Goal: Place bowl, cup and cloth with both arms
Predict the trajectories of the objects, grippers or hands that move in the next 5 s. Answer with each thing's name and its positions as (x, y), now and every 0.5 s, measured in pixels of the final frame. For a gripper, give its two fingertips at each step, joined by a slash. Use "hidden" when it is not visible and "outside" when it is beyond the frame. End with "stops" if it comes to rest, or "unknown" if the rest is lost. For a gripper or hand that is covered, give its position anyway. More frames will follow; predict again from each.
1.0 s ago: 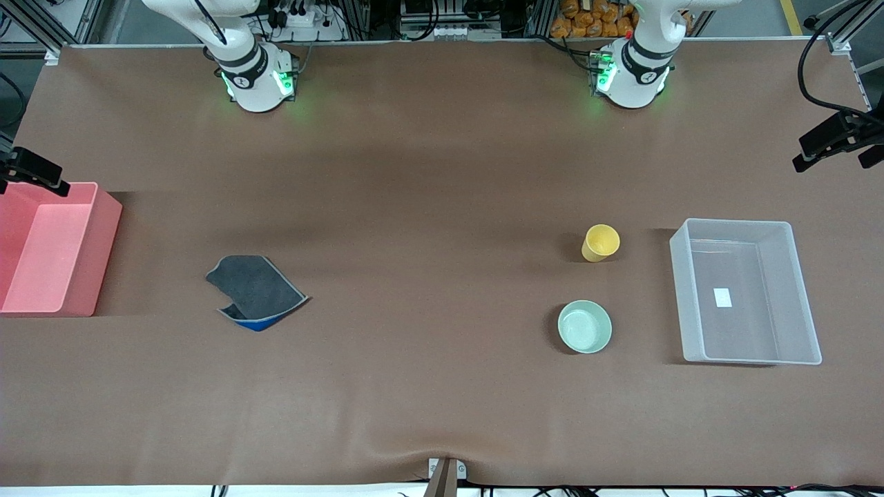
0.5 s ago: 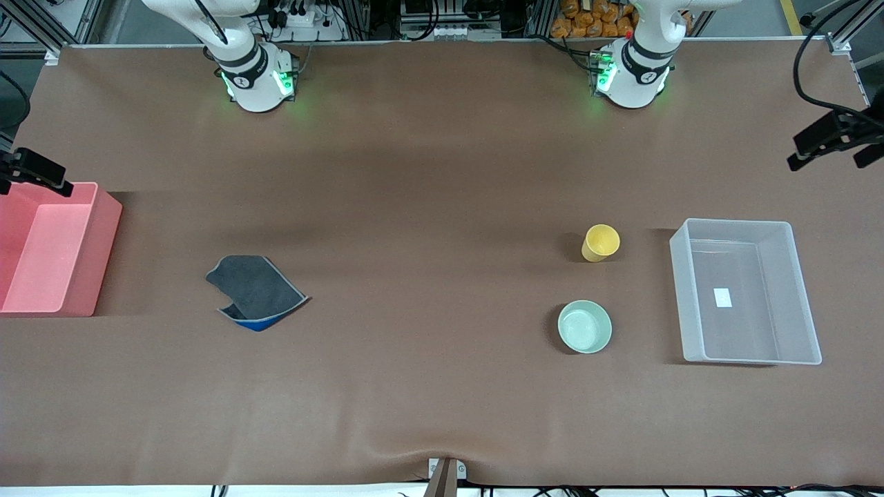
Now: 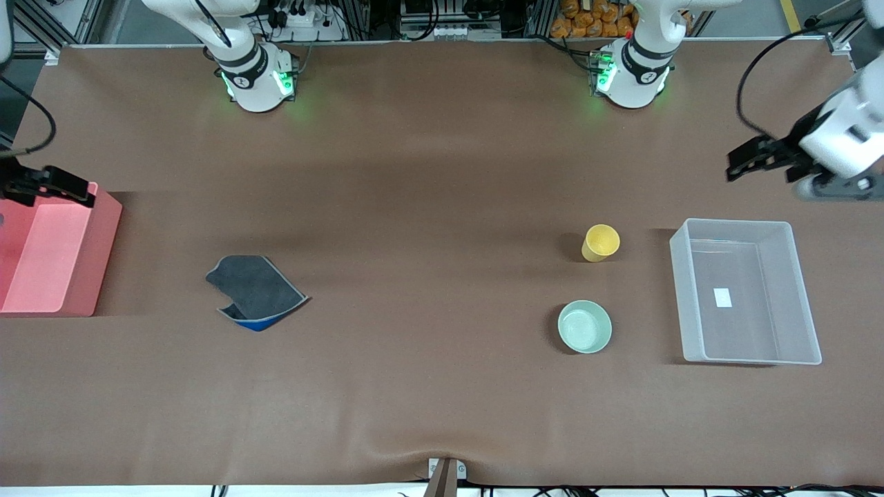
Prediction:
grey and blue cloth: (257, 291) (257, 291) (257, 291) (257, 291) (257, 291) (257, 291) (257, 292) (254, 297) (253, 304) (195, 330) (72, 301)
yellow cup: (601, 243) (601, 243) (601, 243) (601, 243) (601, 243) (610, 245) (669, 252) (742, 250) (718, 261) stops
robot's left gripper: (730, 177)/(784, 178) (662, 217)/(707, 220) (619, 226)/(659, 231) (606, 236)/(644, 240) (601, 243)/(627, 246) (616, 247)/(617, 248) (693, 250)/(694, 250) (764, 251)/(765, 251) (736, 262)/(738, 262) (751, 268)/(786, 272) (698, 283)/(742, 281)
robot's right gripper: (37, 202)/(92, 202) (92, 226)/(141, 224) (150, 272)/(194, 268) (184, 302)/(222, 289) (201, 308)/(235, 291) (208, 320)/(239, 297) (215, 318)/(244, 295) (228, 311)/(237, 304) (231, 310)/(232, 309) (174, 323)/(176, 321) (45, 293)/(48, 292)

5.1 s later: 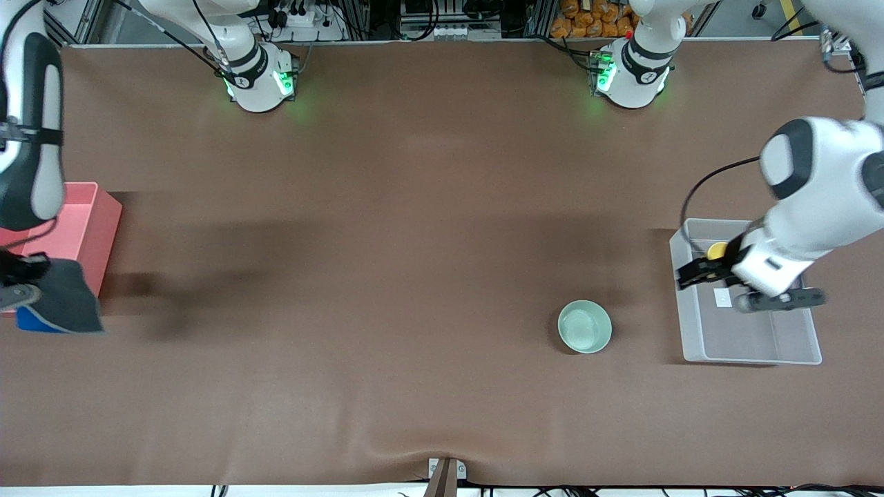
grey and blue cloth: (58, 297) (33, 274) (8, 250) (9, 239) (18, 234) (18, 238) (18, 242) (25, 246) (55, 248) stops
mint green bowl: (584, 326) (584, 326) (584, 326) (592, 330) (606, 335) (656, 322) (705, 310) (745, 301) stops
robot's left gripper: (684, 285)/(727, 283) (634, 315)/(670, 306) (584, 326)/(615, 316) (596, 326)/(607, 323) (629, 331)/(630, 331) (722, 327)/(723, 327) (791, 311)/(792, 311) (769, 309)/(770, 309) (765, 310)/(797, 318) (757, 247)/(814, 249) (750, 218)/(810, 216)
robot's right gripper: (33, 287)/(36, 286) outside outside outside outside outside outside outside outside (8, 230)/(68, 221) (75, 212)/(132, 208)

